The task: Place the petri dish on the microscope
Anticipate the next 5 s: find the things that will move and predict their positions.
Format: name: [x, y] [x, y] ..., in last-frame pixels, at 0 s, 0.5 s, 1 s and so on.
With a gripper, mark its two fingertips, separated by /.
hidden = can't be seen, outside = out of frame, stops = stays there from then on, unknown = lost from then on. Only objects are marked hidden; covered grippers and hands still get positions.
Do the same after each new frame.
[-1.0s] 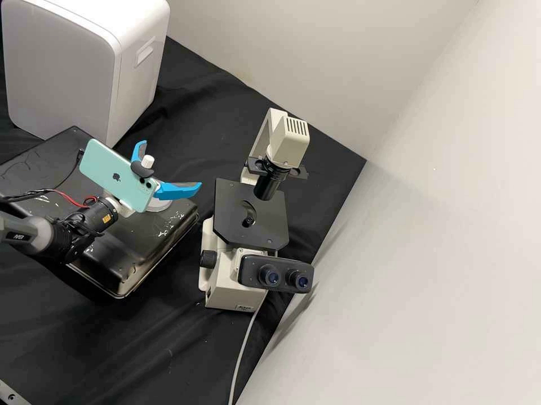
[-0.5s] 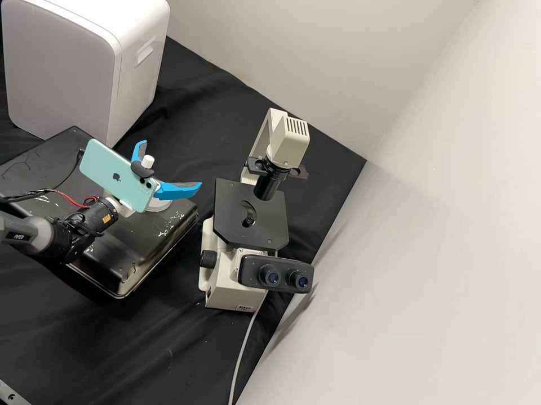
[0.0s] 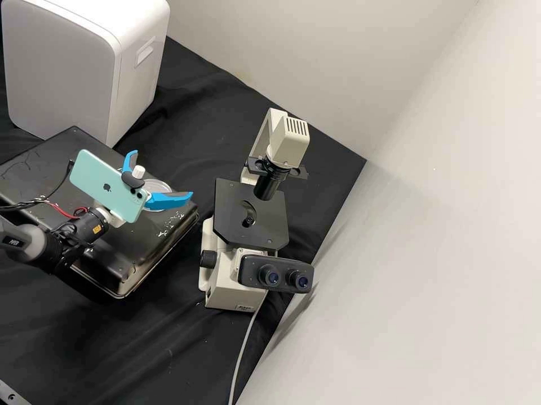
blue two-finger gripper: [137, 151]/[193, 193] [124, 154]/[181, 192] [125, 165]/[180, 203] [128, 166]/[183, 204] [133, 166]/[187, 203] [135, 166]/[188, 203] [138, 165]/[187, 202] [145, 167]/[187, 199] [147, 168]/[186, 198] [147, 169]/[186, 201] [149, 174]/[188, 208]

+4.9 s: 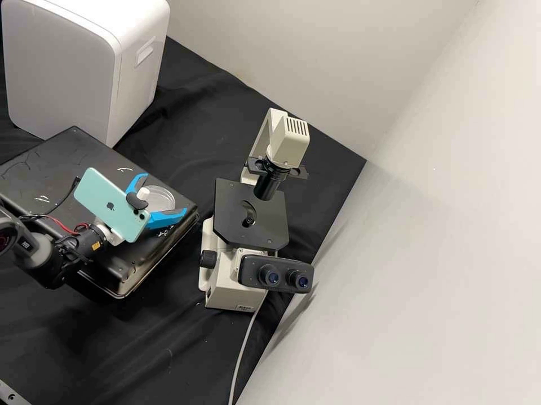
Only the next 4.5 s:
blue two-finger gripper: [148, 175]/[187, 209] [152, 169]/[192, 204] [152, 173]/[191, 207] [148, 173]/[188, 206] [141, 171]/[187, 208] [134, 169]/[186, 211] [124, 172]/[178, 212] [129, 175]/[183, 213] [135, 176]/[186, 213] [141, 177]/[188, 213]

